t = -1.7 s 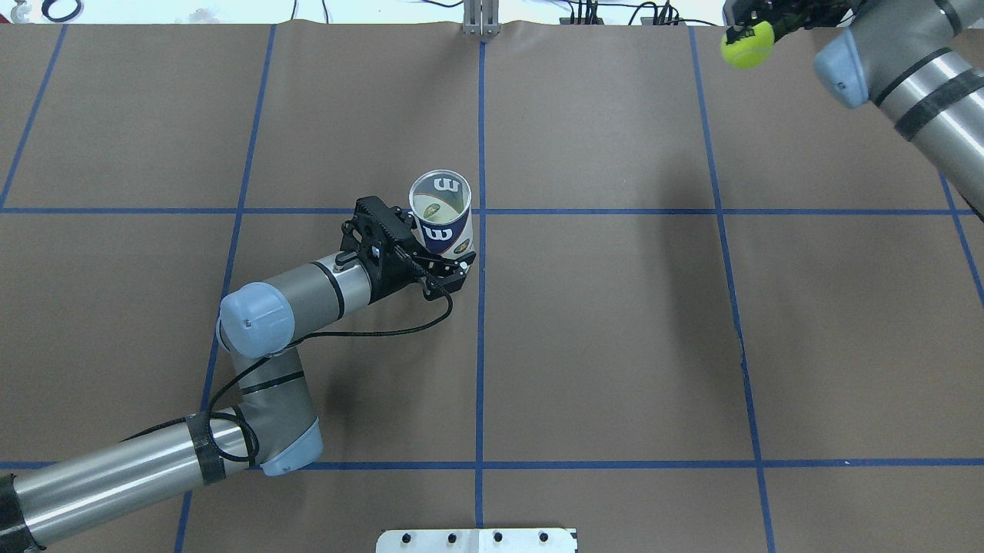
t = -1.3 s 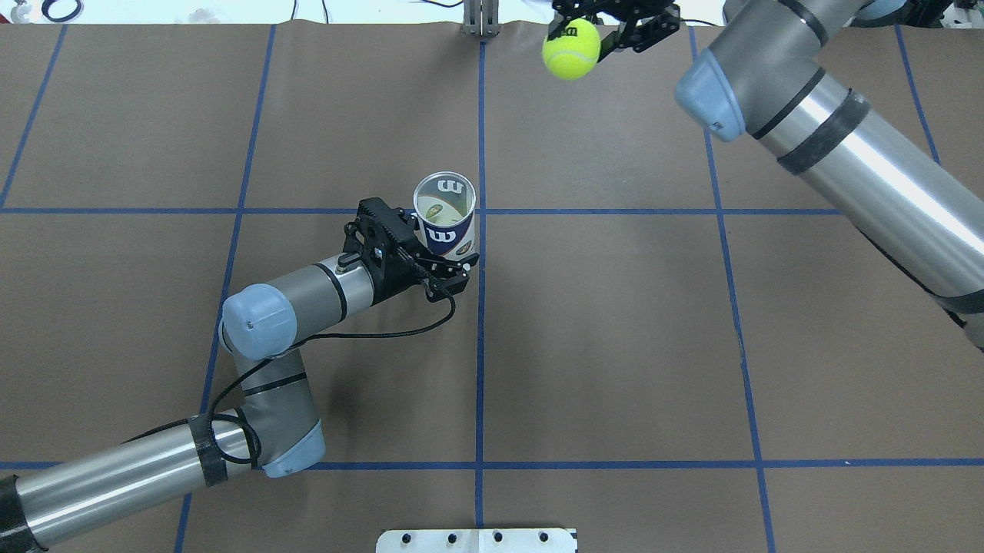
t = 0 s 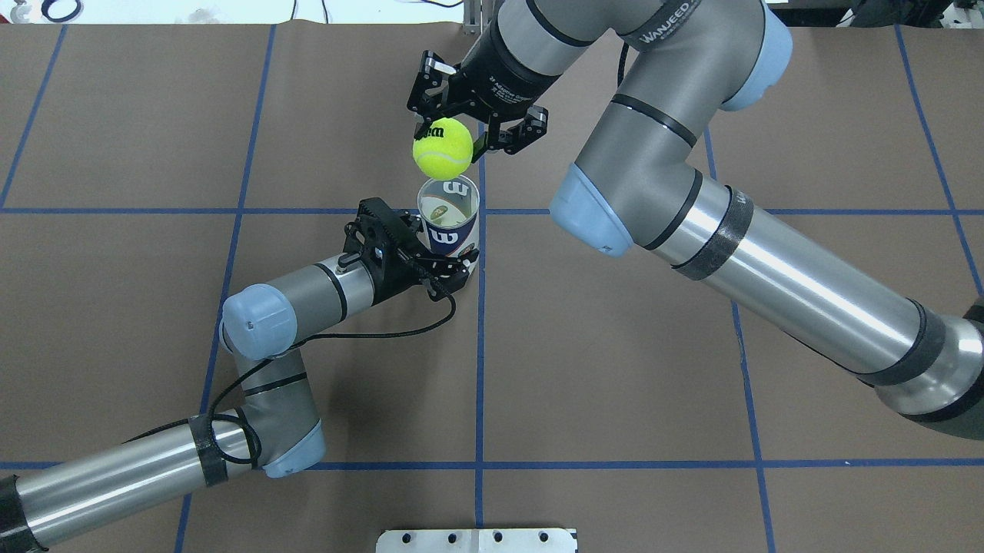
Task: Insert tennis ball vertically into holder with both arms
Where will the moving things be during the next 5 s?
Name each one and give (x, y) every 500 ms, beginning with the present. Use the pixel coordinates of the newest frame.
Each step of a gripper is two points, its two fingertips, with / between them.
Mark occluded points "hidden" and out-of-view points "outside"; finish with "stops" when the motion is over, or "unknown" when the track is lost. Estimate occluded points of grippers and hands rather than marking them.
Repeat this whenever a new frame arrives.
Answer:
yellow tennis ball: (443, 149) (443, 170) (443, 191) (443, 197) (443, 198) (444, 206) (447, 222) (447, 229) stops
robot's left gripper: (444, 220)/(477, 252) (444, 220)/(476, 253) (443, 219)/(476, 252) (443, 219)/(476, 252) (443, 219)/(476, 252) (443, 220)/(475, 253) (441, 219)/(476, 255) (435, 219)/(473, 257) (435, 222)/(472, 261) (426, 224)/(464, 263) (407, 242)/(443, 282)
robot's right gripper: (422, 136)/(469, 155) (422, 150)/(469, 169) (412, 145)/(480, 173) (407, 141)/(471, 168) (426, 164)/(438, 169) (431, 198)/(431, 198) (429, 185)/(430, 186) (409, 155)/(460, 174) (412, 123)/(481, 152) (433, 106)/(501, 137) (506, 81)/(570, 113)

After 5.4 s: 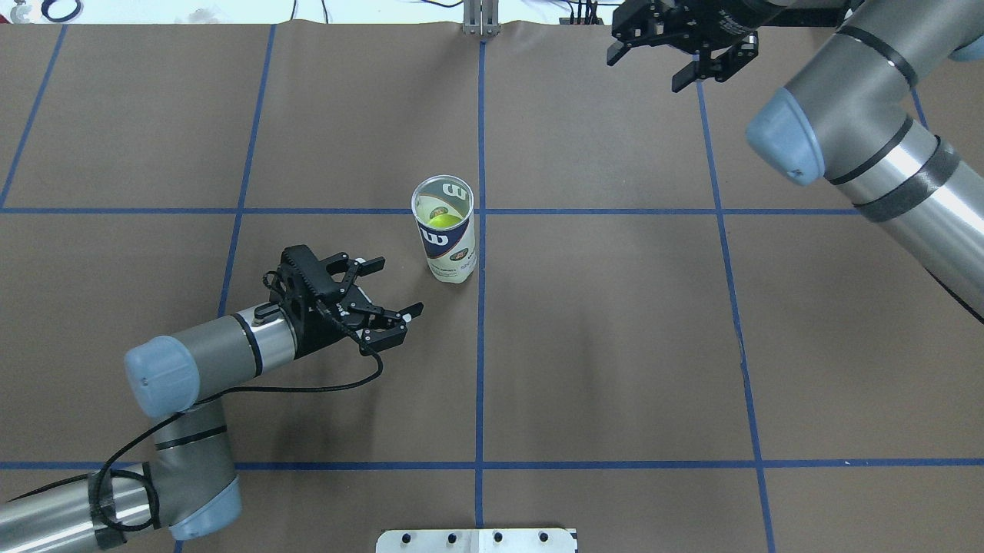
robot's left gripper: (387, 263)/(423, 305) (335, 270)/(369, 317) (259, 206)/(298, 241) (161, 173)/(203, 196) (11, 123)/(64, 142) outside outside outside outside outside outside
robot's right gripper: (608, 63)/(667, 87) (719, 86)/(774, 95) (823, 129)/(875, 127) (877, 156)/(928, 152) (894, 168)/(947, 165) (947, 183)/outside outside outside outside outside outside

